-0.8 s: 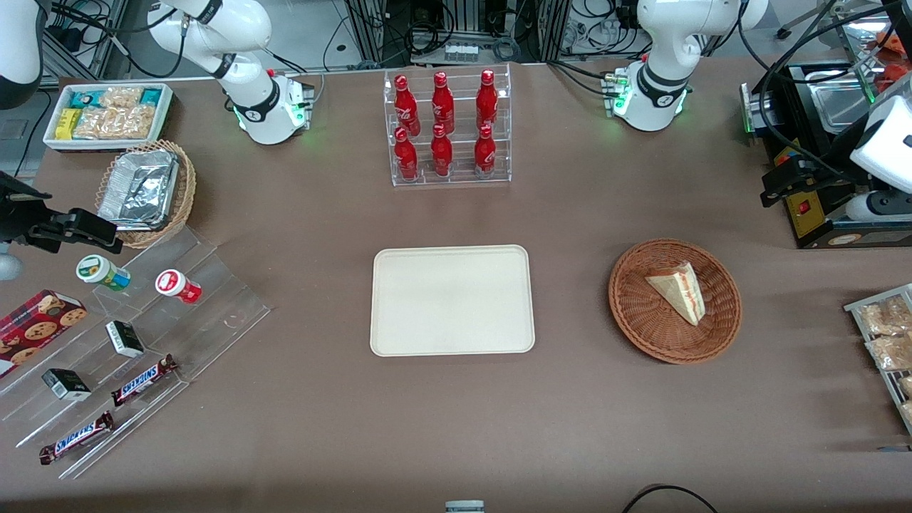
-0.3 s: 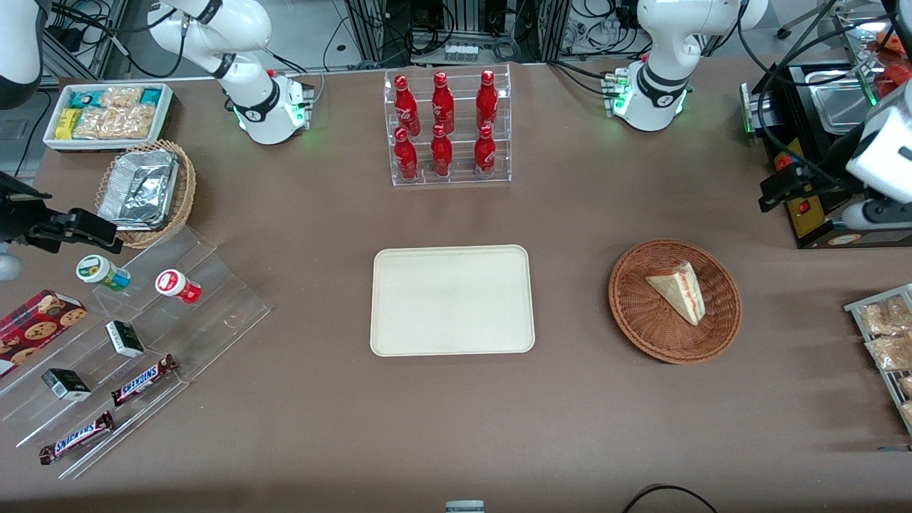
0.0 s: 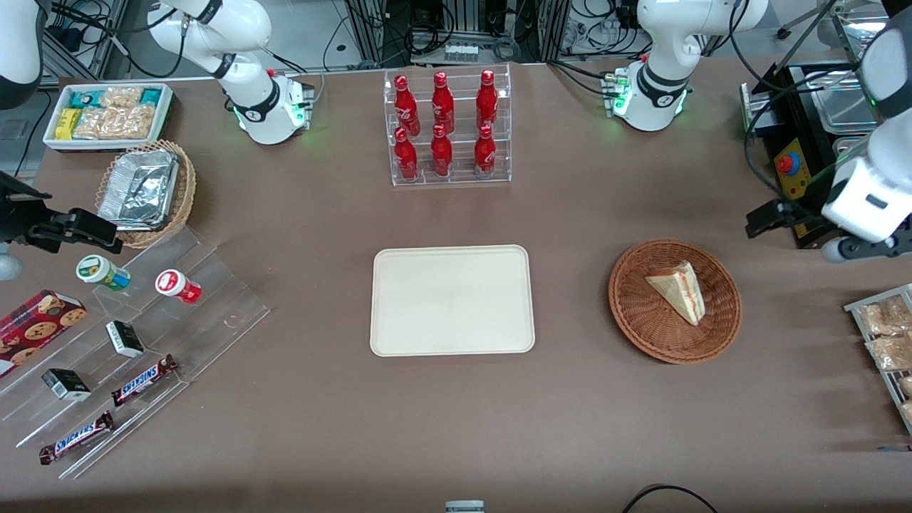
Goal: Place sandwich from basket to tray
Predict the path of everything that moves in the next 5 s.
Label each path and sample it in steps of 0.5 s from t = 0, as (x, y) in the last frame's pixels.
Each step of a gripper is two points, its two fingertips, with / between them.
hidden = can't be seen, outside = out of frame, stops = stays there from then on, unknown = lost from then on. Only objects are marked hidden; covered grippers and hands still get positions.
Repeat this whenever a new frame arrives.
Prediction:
wrapped triangular sandwich: (680, 291) (680, 291) (680, 291) (680, 291) (680, 291) (680, 291) (680, 291) (680, 291) (673, 293) (655, 299) (580, 295)
gripper: (750, 233)/(803, 225) (720, 267)/(760, 248) (681, 286)/(714, 262) (675, 293)/(707, 269) (674, 293)/(703, 268) (677, 296)/(704, 271) (675, 293)/(701, 268) (672, 289)/(689, 271) (663, 284)/(670, 277) (647, 279)/(654, 275) (558, 273)/(565, 271)

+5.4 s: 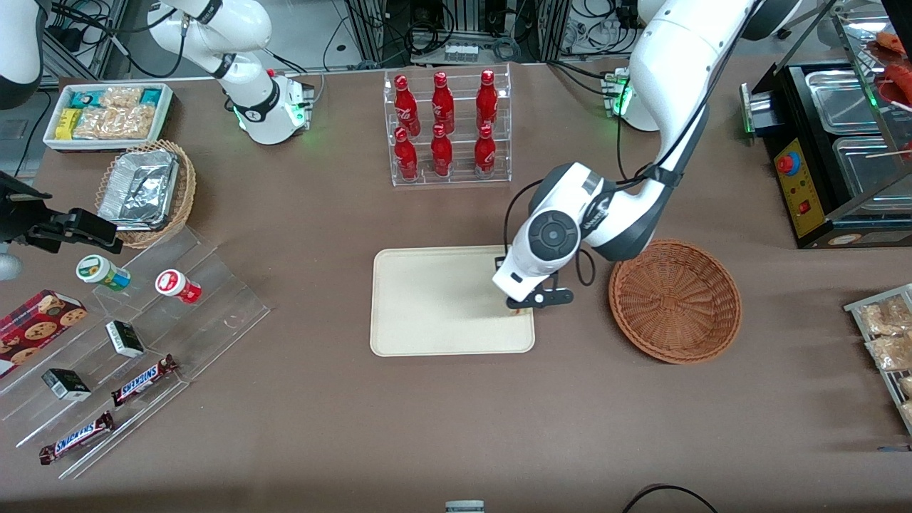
wrapped triangular sandwich: (517, 291) (498, 295) (491, 300) stops
gripper: (518, 267)/(525, 267) (497, 275)/(504, 275) (494, 284)/(500, 284) (491, 287)/(497, 287) (484, 288)/(500, 287) (472, 292)/(511, 291) (487, 302)/(528, 299) (564, 319)/(608, 310) (637, 313)/(683, 298) (720, 258)/(775, 247) (748, 207)/(807, 198)

